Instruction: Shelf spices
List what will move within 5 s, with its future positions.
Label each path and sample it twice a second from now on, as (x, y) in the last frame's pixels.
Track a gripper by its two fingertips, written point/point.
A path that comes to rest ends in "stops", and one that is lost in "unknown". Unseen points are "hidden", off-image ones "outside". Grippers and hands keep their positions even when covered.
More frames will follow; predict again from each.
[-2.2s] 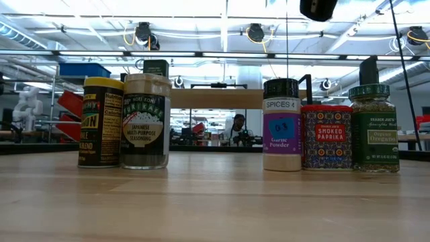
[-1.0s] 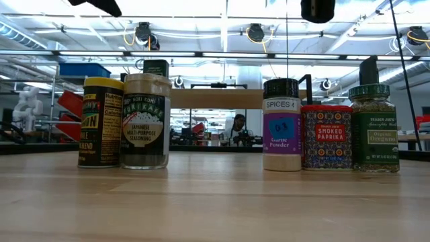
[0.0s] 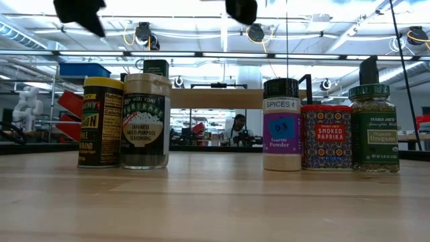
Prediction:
robot's left gripper: (103, 38)/(101, 10) (106, 35)/(106, 10) (104, 33)/(102, 8) (103, 34)/(102, 8) (120, 29)/(123, 8) (150, 25)/(152, 19) (160, 56)/(157, 52) (161, 69)/(158, 67) (161, 70)/(158, 68) (161, 69)/(158, 66) (160, 39)/(158, 34)
robot's right gripper: outside (163, 1)/(172, 41) (154, 30)/(166, 73) (151, 42)/(161, 78) (151, 60)/(162, 89) (143, 32)/(158, 68) (157, 11)/(167, 47) (182, 9)/(187, 42) (194, 11)/(198, 41) (202, 10)/(206, 38) (206, 11)/(210, 39)

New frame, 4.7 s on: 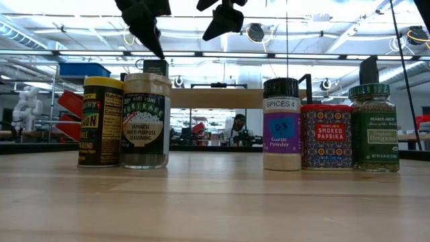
dark seasoning can with yellow lid: (101, 122) (101, 122) (101, 122) (101, 122) (101, 122) (101, 122) (101, 122) (101, 122) (93, 82) (129, 24) (158, 36)
robot's left gripper: (164, 60)/(162, 57) (148, 17)/(144, 3) (136, 27)/(135, 6) (118, 53)/(98, 29) (120, 82)/(90, 64) (123, 101)/(96, 87) (113, 104)/(89, 91) (112, 102)/(93, 92) (105, 67)/(87, 51) (134, 18)/outside (164, 22)/(165, 9)
robot's right gripper: (201, 10)/(206, 38) (217, 4)/(222, 32) outside/(229, 24) outside/(227, 19) outside/(223, 16) outside/(223, 14) outside/(223, 14) outside/(223, 14) outside/(223, 14) outside/(233, 23) outside/(252, 13)

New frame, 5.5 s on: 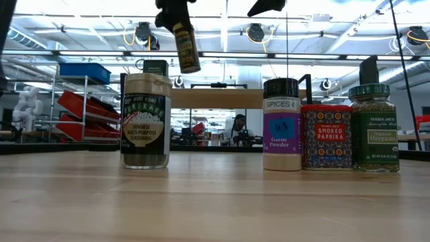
dark seasoning can with yellow lid: (186, 48) (183, 60) (179, 66) (179, 69) stops
robot's left gripper: (184, 41)/(189, 31) (183, 54)/(188, 46) (177, 58)/(183, 51) (177, 60)/(184, 53) (177, 65)/(184, 57) (176, 65)/(185, 56) (177, 51)/(187, 41) (173, 12)/outside outside outside outside
robot's right gripper: outside/(249, 14) outside/(248, 15) outside/(248, 15) outside/(248, 15) outside/(248, 15) outside/(249, 17) outside/(249, 17) outside/(247, 11) outside/(254, 11) outside/(320, 4) (377, 17)/(353, 55)

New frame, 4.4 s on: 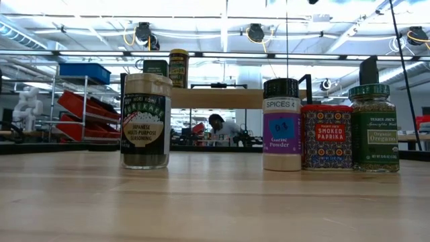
green oregano jar: (374, 128) (374, 128) (374, 128) (374, 128) (374, 128) (373, 128) (372, 121) (365, 77) (322, 21) (271, 24) (249, 37)
robot's left gripper: outside outside outside outside outside outside outside outside outside (176, 2)/outside outside
robot's right gripper: outside/(314, 4) (371, 4)/(347, 43) (376, 56)/(358, 84) (377, 79)/(351, 100) (381, 99)/(353, 114) (370, 104)/(353, 113) (372, 103)/(358, 111) (365, 51)/(353, 67) outside/(313, 12) outside/(267, 9) (248, 22)/(249, 30)

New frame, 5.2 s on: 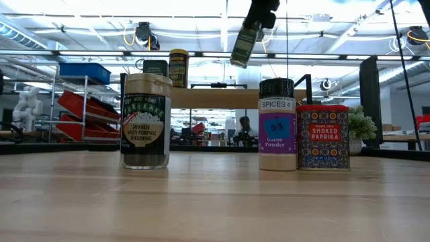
green oregano jar: (246, 45) (244, 56) (243, 60) (242, 63) (243, 67) (244, 69) stops
robot's right gripper: (247, 28)/(247, 36) (246, 39)/(246, 46) (246, 42)/(245, 49) (241, 49)/(240, 55) (243, 52)/(242, 58) (244, 55)/(243, 61) (241, 55)/(240, 61) (243, 56)/(240, 61) (243, 57)/(237, 61) (240, 55)/(241, 62) (241, 56)/(244, 63)

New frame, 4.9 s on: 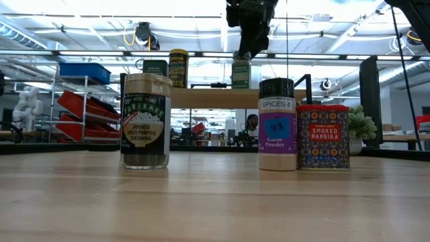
robot's left gripper: outside outside outside outside outside (174, 11)/outside (157, 39)/(159, 9) (149, 51)/(142, 16) (155, 67)/(142, 42) (156, 72)/(137, 46) (162, 91)/(143, 79)
robot's right gripper: (241, 55)/(244, 63) (242, 57)/(243, 62) (244, 57)/(243, 62) (245, 57)/(243, 63) (246, 59)/(244, 64) (252, 43)/(251, 50) (256, 20)/(258, 31) (260, 4)/(262, 18) outside/(263, 7) outside outside

